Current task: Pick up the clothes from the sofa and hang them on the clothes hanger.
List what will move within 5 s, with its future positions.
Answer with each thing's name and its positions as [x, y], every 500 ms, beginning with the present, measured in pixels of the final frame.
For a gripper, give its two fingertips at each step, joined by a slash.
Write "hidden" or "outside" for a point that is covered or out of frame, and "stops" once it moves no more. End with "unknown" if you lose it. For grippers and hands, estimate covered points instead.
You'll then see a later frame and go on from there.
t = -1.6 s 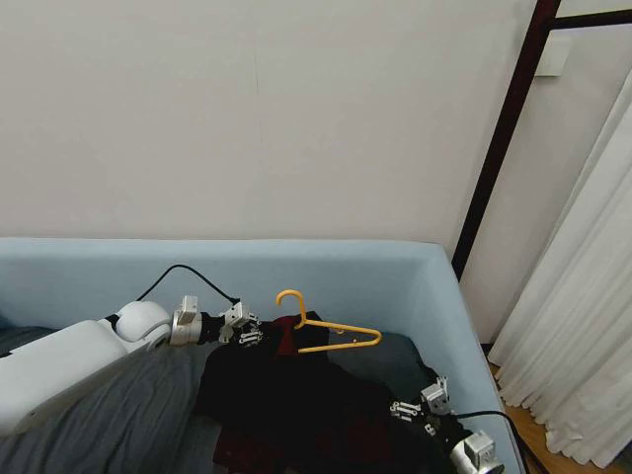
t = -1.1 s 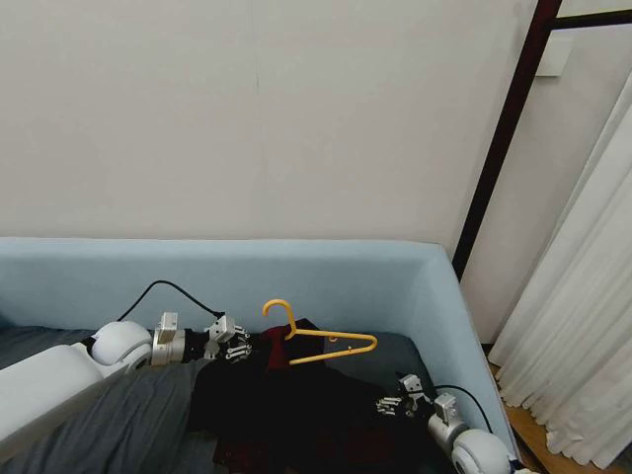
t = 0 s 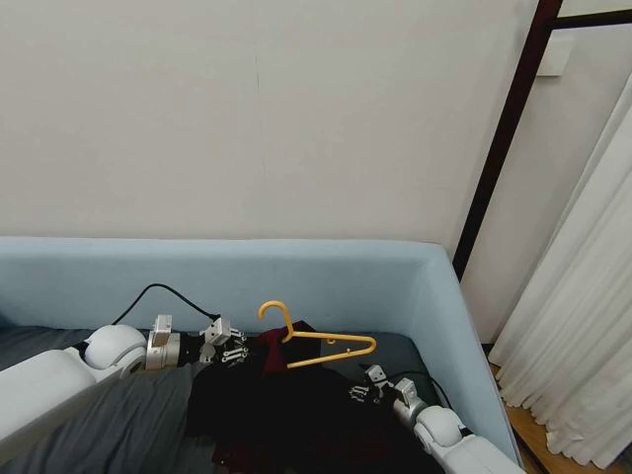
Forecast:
dark red shirt: [306, 413] [304, 411] [303, 410] [301, 407] [303, 401] [307, 397] [313, 394] [320, 391] [331, 389] [341, 375] [351, 357]
yellow clothes hanger: [292, 345] [287, 346] [281, 347] [276, 347] [275, 345] [282, 345] [302, 342] [323, 337] [348, 327] [359, 303] [367, 276]
robot's left gripper: [267, 344]/[268, 347] [268, 349]/[268, 352] [261, 347]/[261, 350] [252, 344]/[253, 347] [251, 343]/[251, 346] [251, 341]/[252, 344] [266, 340]/[267, 343] [293, 335]/[294, 337] [327, 327]/[328, 330] [347, 315]/[348, 318] [346, 286]/[348, 289]
robot's right gripper: [360, 366]/[344, 379] [345, 374]/[341, 378] [342, 377]/[342, 377] [361, 349]/[360, 349] [373, 336]/[373, 336] [374, 309]/[374, 309] [372, 294]/[371, 294] [381, 293]/[380, 293] [393, 303]/[393, 303] [387, 283]/[387, 283] [354, 281]/[354, 281]

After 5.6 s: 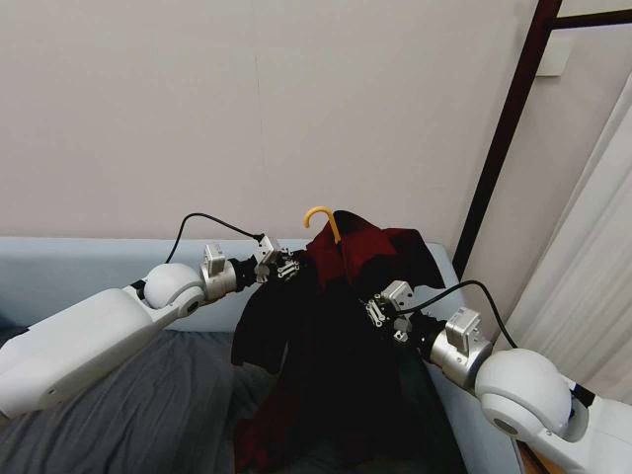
dark red shirt: [334, 342] [322, 342] [296, 346] [275, 340] [278, 346] [281, 349] [280, 350] [279, 349] [279, 349] [275, 349] [280, 354]
yellow clothes hanger: [342, 247] [317, 252] [280, 264] [262, 263] [268, 274] [274, 281] [268, 282] [259, 281] [254, 279] [250, 277] [262, 284]
robot's left gripper: [314, 254]/[315, 256] [290, 260]/[292, 262] [252, 270]/[254, 273] [234, 268]/[236, 271] [239, 278]/[240, 282] [247, 286]/[248, 289] [241, 284]/[242, 288] [231, 283]/[232, 287] [228, 282]/[229, 286] [221, 277]/[222, 280] [239, 290]/[240, 294]
robot's right gripper: [353, 289]/[352, 290] [350, 295]/[341, 303] [355, 300]/[328, 317] [393, 300]/[360, 322] [387, 304]/[358, 314] [380, 305]/[365, 310] [376, 306]/[376, 306] [388, 297]/[388, 297] [392, 296]/[390, 296] [420, 287]/[398, 291] [374, 299]/[345, 292]

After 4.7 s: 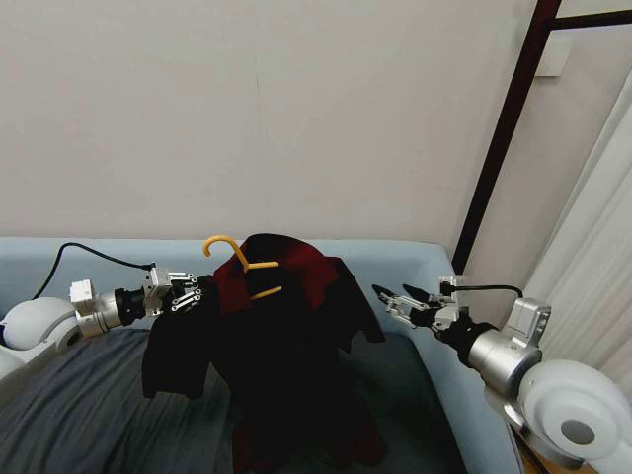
dark red shirt: [273, 349] [284, 358] [282, 359] [285, 362] [287, 365] [294, 368] [292, 369] [286, 363] [296, 377] [306, 390] [314, 396]
yellow clothes hanger: [249, 276] [272, 290] [275, 293] [279, 298] [284, 303] [294, 310] [286, 304] [279, 298] [290, 318] [301, 338] [306, 344]
robot's left gripper: [225, 280]/[227, 283] [245, 294]/[246, 297] [247, 295]/[248, 298] [248, 298]/[249, 301] [252, 303]/[253, 307] [266, 312]/[267, 316] [258, 306]/[259, 310] [250, 300]/[251, 304] [249, 309]/[249, 313] [271, 330]/[271, 334] [286, 339]/[286, 343]
robot's right gripper: [398, 288]/[370, 286] [375, 311]/[347, 303] [362, 308]/[341, 302] [350, 303]/[343, 302] [344, 296]/[344, 296] [317, 297]/[316, 297] [317, 317]/[317, 317] [347, 317]/[329, 330] [386, 291]/[358, 329] [386, 314]/[363, 356] [385, 343]/[375, 364]

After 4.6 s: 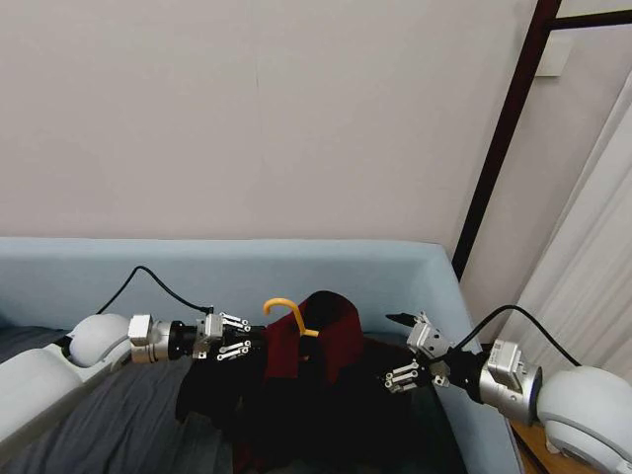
dark red shirt: [308, 393] [316, 396] [323, 400] [334, 390] [335, 368] [332, 334] [343, 313] stops
yellow clothes hanger: [303, 342] [307, 345] [311, 347] [322, 326] [325, 291] [332, 244] [346, 213] [342, 213] [339, 215] stops
robot's left gripper: [278, 335]/[278, 339] [287, 340]/[287, 344] [287, 342]/[288, 346] [283, 322]/[285, 332] [256, 266]/[266, 300] [224, 221]/[245, 262] [249, 218]/[281, 247] [273, 233]/[306, 259] [286, 231]/[312, 249] [298, 235]/[305, 240] [305, 237]/[305, 237]
robot's right gripper: [388, 321]/[366, 361] [384, 347]/[375, 365] [378, 363]/[376, 368] [382, 346]/[380, 350] [382, 319]/[380, 322] [384, 276]/[381, 278] [396, 249]/[393, 251] [392, 246]/[389, 248] [390, 250]/[387, 252] stops

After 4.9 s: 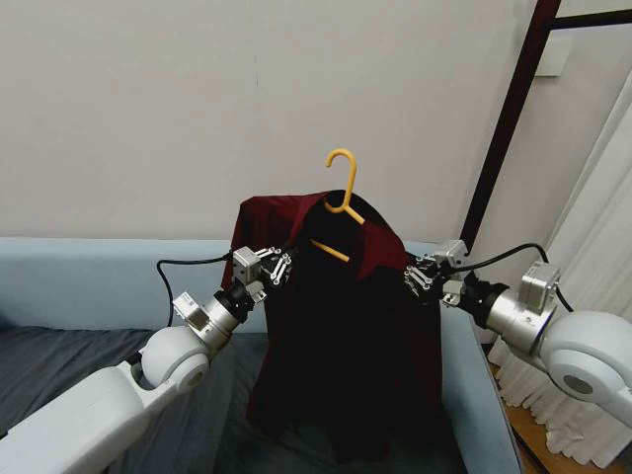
dark red shirt: [342, 316] [350, 316] [358, 316] [370, 320] [403, 282] [434, 260] [477, 245] [519, 229] [551, 215] [544, 203] [536, 191]
yellow clothes hanger: [339, 218] [350, 217] [361, 217] [374, 220] [412, 175] [458, 149] [518, 132] [578, 115] [622, 102] [603, 105] [585, 109]
robot's left gripper: [304, 236]/[304, 236] [301, 249]/[305, 252] [270, 254]/[295, 267] [224, 297]/[264, 307] [195, 353]/[240, 357] stops
robot's right gripper: [389, 254]/[386, 256] [393, 255]/[390, 258] [404, 251]/[401, 253] [425, 250]/[422, 252] [464, 211]/[460, 212] [530, 181]/[525, 183] outside/[630, 138] outside outside outside [616, 154]/[611, 155]

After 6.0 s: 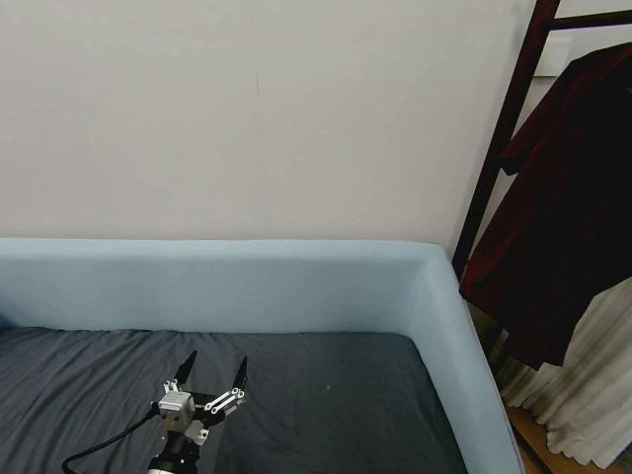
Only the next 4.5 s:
dark red shirt: [567, 198] [591, 204] [599, 208] [592, 204] [578, 189] [562, 177] [556, 171] [556, 177] [546, 187] [524, 195]
yellow clothes hanger: [629, 75] hidden hidden hidden [627, 76] [616, 67] [610, 62] [604, 66] [594, 70] [584, 71]
robot's right gripper: outside outside outside outside outside outside [630, 92]/[626, 93] outside/[621, 88] outside/[596, 82] [630, 63]/[561, 77]

